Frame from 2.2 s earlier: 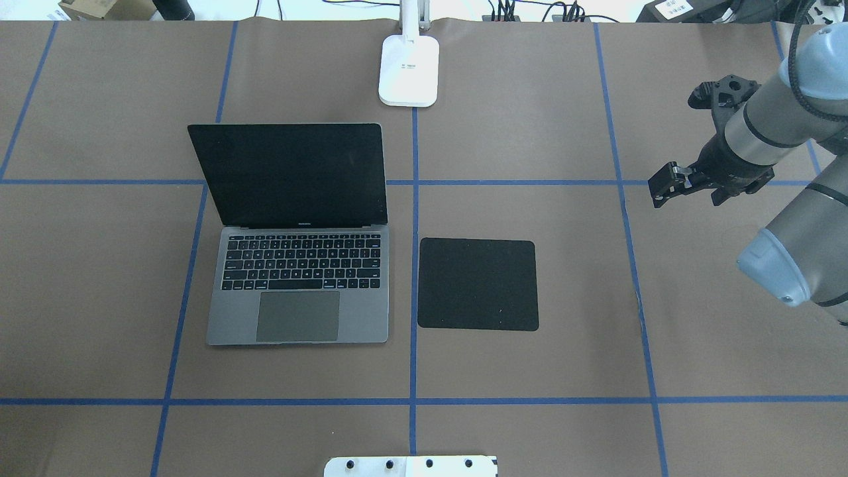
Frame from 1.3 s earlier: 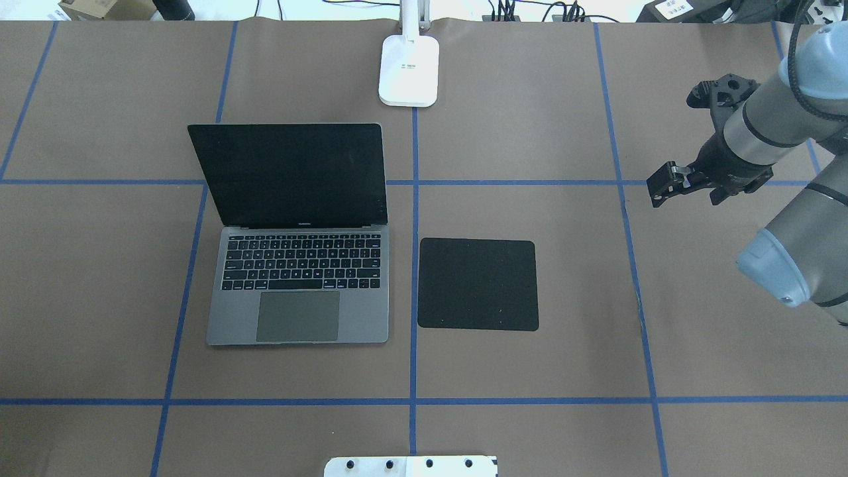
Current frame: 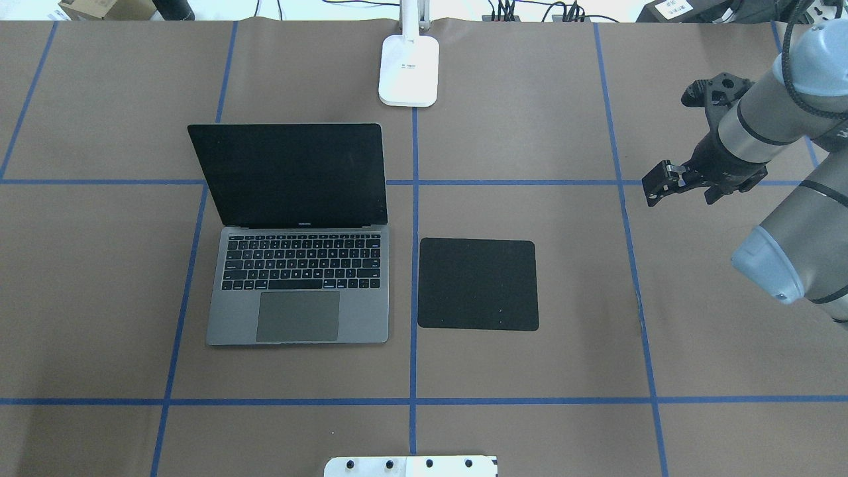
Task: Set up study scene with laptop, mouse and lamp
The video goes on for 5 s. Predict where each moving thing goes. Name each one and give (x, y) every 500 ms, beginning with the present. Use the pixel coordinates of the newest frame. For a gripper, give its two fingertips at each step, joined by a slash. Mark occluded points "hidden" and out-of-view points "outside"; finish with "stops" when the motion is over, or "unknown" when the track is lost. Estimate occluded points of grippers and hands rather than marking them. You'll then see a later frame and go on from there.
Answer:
white computer mouse: hidden hidden hidden hidden (339, 357) (419, 303) (459, 278) (470, 272) (477, 270) (481, 272) hidden
robot's left gripper: outside outside outside (224, 435)/(264, 422) (325, 372)/(365, 362) (402, 319)/(439, 314) (444, 290)/(479, 288) (460, 278)/(493, 278) (462, 279)/(494, 279) (465, 284)/(497, 286) (465, 290)/(498, 292)
robot's right gripper: (651, 202)/(705, 200) (651, 203)/(705, 201) (652, 204)/(705, 202) (654, 203)/(707, 201) (669, 189)/(723, 188) (676, 185)/(731, 185) stops

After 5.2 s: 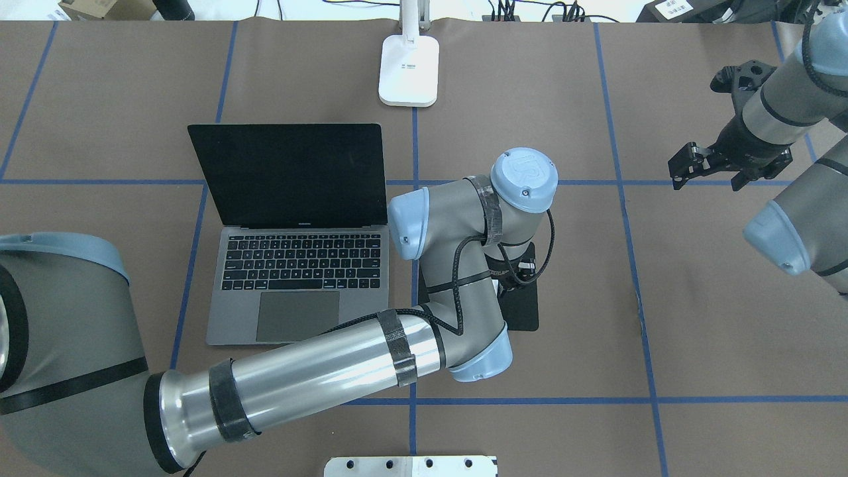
robot's left gripper: (463, 290)/(499, 292) (452, 286)/(501, 289) (406, 275)/(457, 276) (284, 257)/(340, 262) (111, 209)/(169, 223) outside outside outside outside stops
robot's right gripper: (677, 186)/(731, 186) (681, 181)/(735, 183) (707, 164)/(762, 165) (764, 147)/(819, 144) outside outside outside outside outside outside outside

